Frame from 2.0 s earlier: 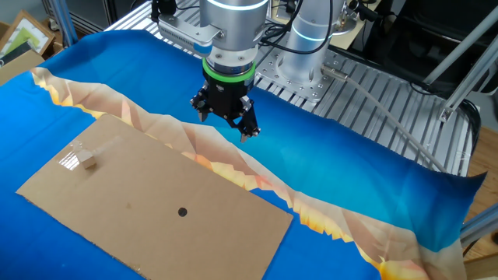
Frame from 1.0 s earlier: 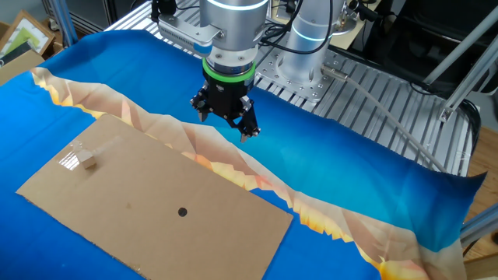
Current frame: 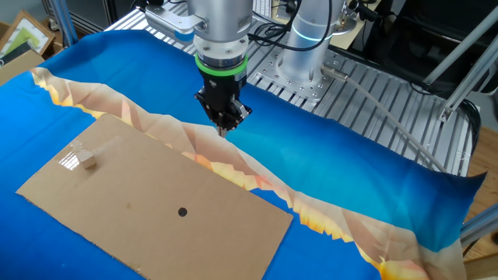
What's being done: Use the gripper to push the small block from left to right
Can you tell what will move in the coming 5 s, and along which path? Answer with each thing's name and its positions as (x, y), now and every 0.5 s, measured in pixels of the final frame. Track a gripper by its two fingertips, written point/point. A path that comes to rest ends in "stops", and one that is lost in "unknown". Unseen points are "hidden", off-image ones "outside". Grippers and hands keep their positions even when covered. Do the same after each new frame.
gripper: (222, 142)/(222, 142) (222, 141)/(222, 141) (219, 141)/(219, 141) (221, 142)/(217, 140) (222, 144)/(215, 140) (216, 140)/(216, 140) (194, 136)/(194, 136) (162, 123)/(162, 123) (155, 118)/(155, 118) stops

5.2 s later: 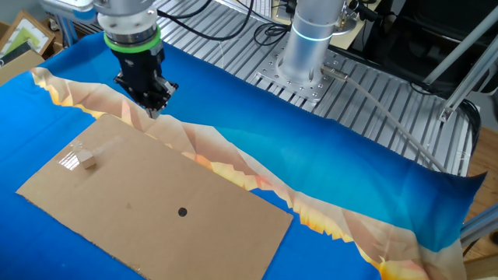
gripper: (155, 119)/(155, 119) (153, 121)/(153, 121) (152, 120)/(152, 120) (149, 121)/(149, 121) (129, 115)/(129, 115) (85, 108)/(85, 108) (57, 102)/(57, 102) (57, 107)/(57, 107) (56, 115)/(56, 115) (60, 124)/(60, 124) (64, 130)/(64, 130)

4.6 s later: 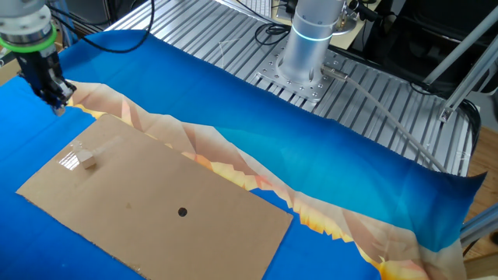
gripper: (60, 124)/(60, 124) (64, 130)/(64, 130) (63, 131)/(63, 131) (65, 130)/(65, 130) (64, 130)/(64, 130) (61, 130)/(61, 130) (61, 129)/(61, 129) (58, 130)/(58, 130) (56, 142)/(56, 142) (57, 150)/(57, 150) (63, 151)/(63, 151)

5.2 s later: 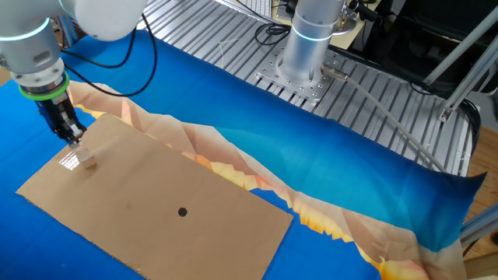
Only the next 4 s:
small wooden block: (86, 159) (86, 159) (86, 159) (86, 159) (87, 160) (88, 161) (89, 162) (97, 170) (102, 174)
gripper: (67, 150)/(67, 150) (66, 153)/(66, 153) (68, 153)/(68, 153) (71, 153)/(71, 153) (70, 157)/(70, 157) (71, 161)/(71, 161) (76, 163)/(76, 163) (84, 169)/(84, 169) (91, 167)/(91, 167)

